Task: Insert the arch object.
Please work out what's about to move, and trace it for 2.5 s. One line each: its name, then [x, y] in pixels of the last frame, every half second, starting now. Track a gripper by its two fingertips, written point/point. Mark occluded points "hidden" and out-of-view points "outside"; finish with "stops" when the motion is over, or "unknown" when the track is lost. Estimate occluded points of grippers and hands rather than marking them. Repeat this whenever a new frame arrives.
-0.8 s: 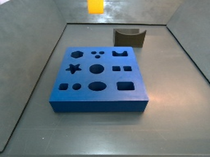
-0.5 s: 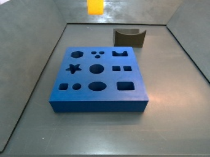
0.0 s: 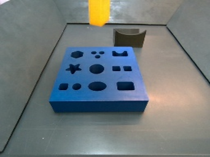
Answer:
yellow arch block: [99, 12] [104, 24] [109, 34] [115, 40] [122, 39] [123, 39]
robot gripper: outside outside [113, 30]/[109, 24] [118, 36]/[114, 30] [124, 36]/[122, 30] [124, 37]/[124, 31]

